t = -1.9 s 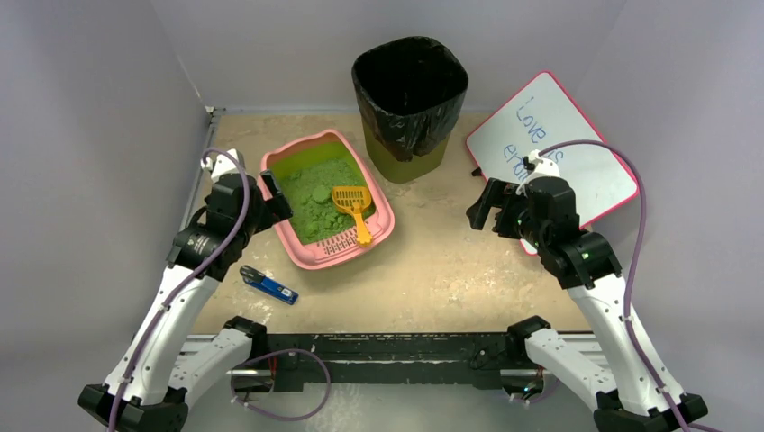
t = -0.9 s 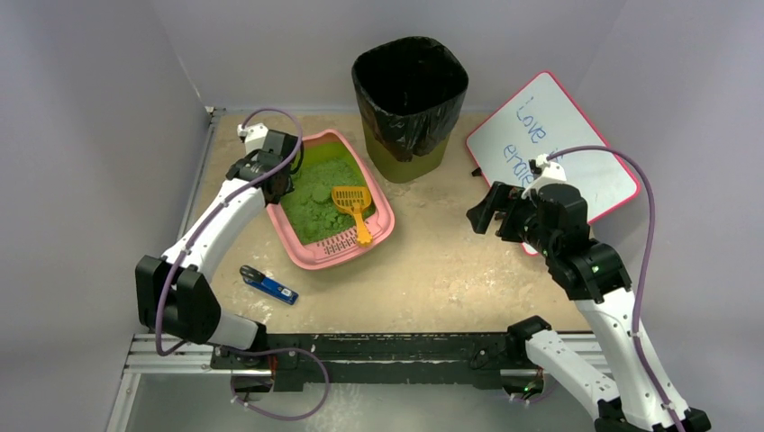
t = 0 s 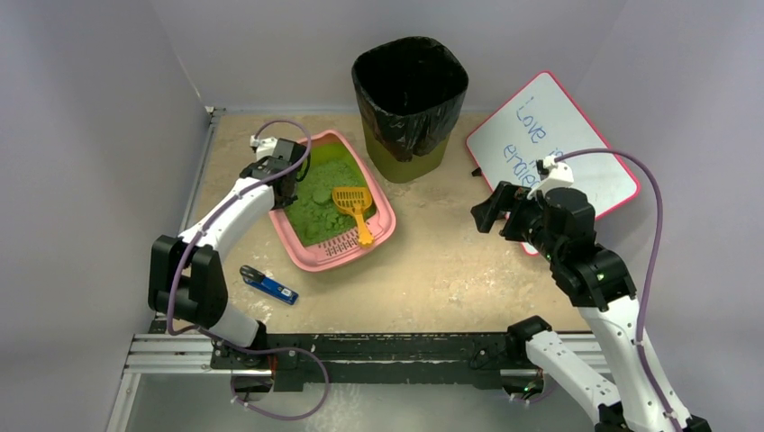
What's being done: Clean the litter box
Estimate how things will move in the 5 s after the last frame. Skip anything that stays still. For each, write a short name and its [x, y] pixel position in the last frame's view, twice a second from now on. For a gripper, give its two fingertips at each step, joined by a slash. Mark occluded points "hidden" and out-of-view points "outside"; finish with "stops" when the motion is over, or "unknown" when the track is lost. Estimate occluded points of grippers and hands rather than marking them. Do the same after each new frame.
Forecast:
pink litter box: [330, 200] [342, 215] [352, 227] [357, 235] stops
yellow slotted scoop: [355, 211] [366, 226] [376, 239] [384, 248] stops
green litter clumps: [326, 215] [338, 228] [347, 239] [353, 247] stops
robot's left gripper: [274, 205]/[279, 203] [284, 218]/[289, 217] [298, 233]/[303, 232] [300, 257]/[320, 254] [294, 186]/[314, 182] [321, 162]/[336, 160] [323, 176]/[334, 175] [321, 179]/[337, 177] [290, 170]/[322, 162] [267, 194]/[300, 185] [246, 194]/[279, 182]
robot's right gripper: [474, 207]/[509, 212] [474, 208]/[509, 211] [476, 209]/[512, 212] [472, 212]/[506, 215] [452, 208]/[473, 210] [421, 202]/[438, 205] [408, 214]/[420, 216] [417, 215]/[429, 218] [421, 221]/[434, 224] [394, 246]/[409, 246] [384, 262]/[399, 261]

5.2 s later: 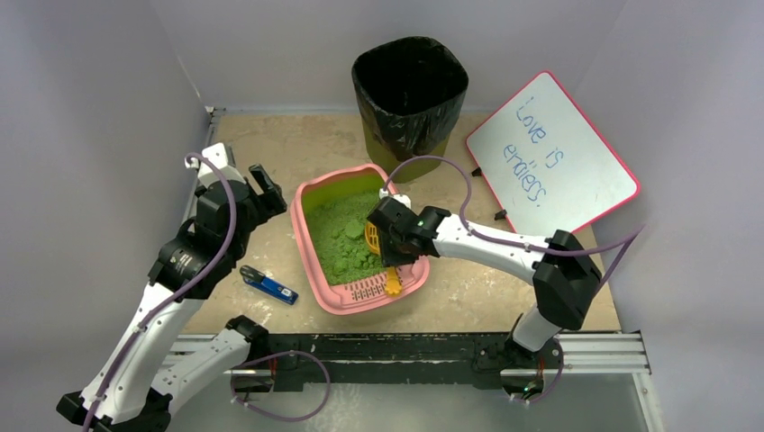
yellow slotted scoop: [387, 252] [389, 248] [391, 242] [388, 231] [385, 230] [386, 226] [387, 220] [388, 220] [389, 223] [390, 234] [387, 255]
robot's left gripper: [245, 198]/[277, 186] [253, 201]/[281, 191] [292, 210]/[315, 202] [332, 214]/[351, 205] [348, 219]/[356, 215] [355, 214]/[356, 213] [360, 208]/[361, 207] [360, 208]/[361, 207] [318, 207]/[338, 197] [244, 205]/[275, 191] [238, 217]/[270, 205]
robot's right gripper: [384, 264]/[393, 263] [393, 255]/[400, 253] [400, 256]/[405, 252] [405, 246]/[409, 240] [398, 246]/[401, 239] [405, 254]/[418, 234] [406, 251]/[424, 229] [413, 242]/[419, 233] [417, 242]/[422, 235] [408, 243]/[414, 237] [401, 259]/[406, 253]

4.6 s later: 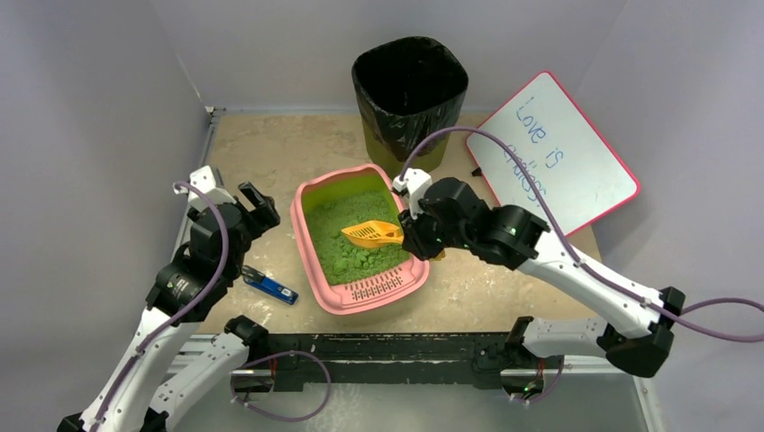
yellow slotted scoop: [388, 237] [387, 261] [381, 260] [377, 257] [385, 254] [382, 254] [382, 251] [384, 250] [388, 244] [387, 234] [381, 225]
green litter clumps: [356, 251] [356, 251] [356, 251] [356, 251] [358, 248] [358, 244] [360, 241] [363, 236] [368, 229] [365, 215] [359, 205]
robot's right gripper: [404, 244]/[410, 239] [399, 261]/[405, 256] [391, 259]/[396, 253] [387, 251]/[392, 245] [398, 252]/[402, 246] [396, 253]/[400, 248] [393, 251]/[396, 246] [400, 251]/[403, 245] [406, 254]/[409, 248] [406, 248]/[410, 242] [401, 240]/[406, 234]

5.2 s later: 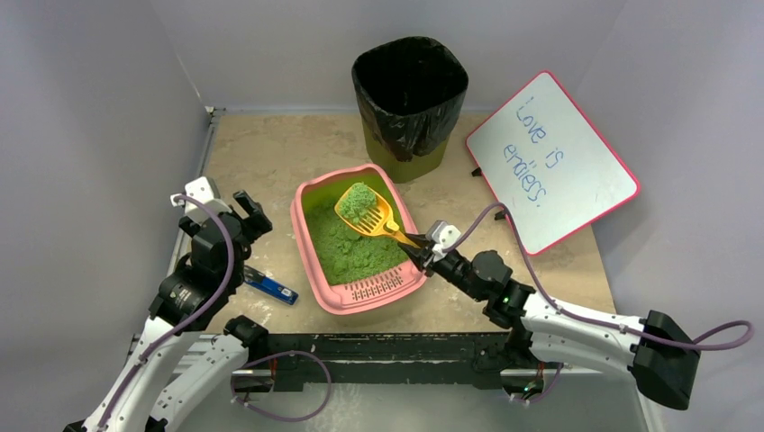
green litter clumps: [356, 202] [350, 203] [351, 202] [351, 200] [351, 201] [355, 202] [361, 204] [363, 210] [363, 223] [360, 222] [359, 216]
robot's right gripper: [398, 241]/[403, 235] [391, 243]/[395, 237] [394, 239]/[398, 233] [394, 233]/[398, 226] [393, 230]/[397, 223] [394, 231]/[398, 224] [400, 229]/[403, 223] [396, 230]/[400, 224] [391, 249]/[396, 245] [385, 250]/[390, 248] [391, 246]/[396, 241]

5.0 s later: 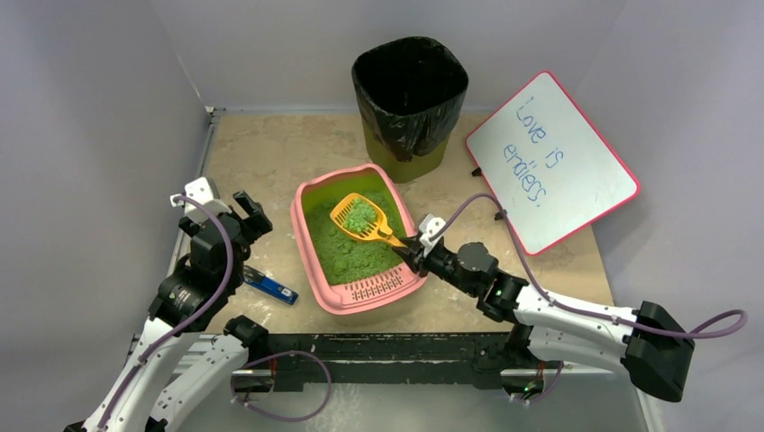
yellow slotted scoop: [372, 228] [373, 216] [374, 212] [378, 209] [378, 223] [377, 235] [374, 233] [377, 224] [380, 214] [379, 220] [380, 240]
green litter clumps: [359, 216] [361, 206] [362, 204] [366, 201] [366, 213] [365, 224] [362, 222] [366, 216] [370, 210] [367, 219] [368, 236]
robot's right gripper: [393, 245]/[397, 240] [399, 226]/[402, 220] [400, 223]/[402, 217] [402, 221]/[404, 215] [399, 239]/[404, 234] [387, 256]/[392, 254] [389, 250]/[393, 247] [404, 236]/[407, 230] [405, 223]/[407, 217] [400, 233]/[404, 226] [396, 258]/[401, 253]

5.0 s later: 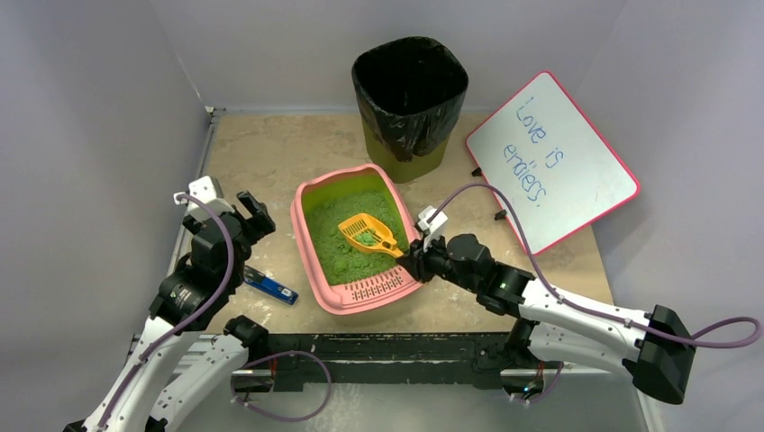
yellow slotted scoop: [380, 241] [379, 235] [378, 225] [376, 232] [376, 234] [378, 226] [383, 231] [378, 230] [384, 228] [393, 217] [389, 195]
green litter clumps: [368, 237] [368, 233] [368, 224] [363, 229] [362, 232] [369, 226] [374, 232] [367, 230] [375, 229] [384, 218] [378, 195]
robot's right gripper: [397, 258]/[401, 254] [405, 241]/[408, 235] [405, 231]/[407, 225] [393, 250]/[397, 246] [391, 251]/[396, 247] [403, 237]/[405, 231] [404, 238]/[406, 232] [400, 243]/[403, 237] [407, 243]/[410, 237] [416, 228]/[419, 221] [413, 206]/[418, 200]

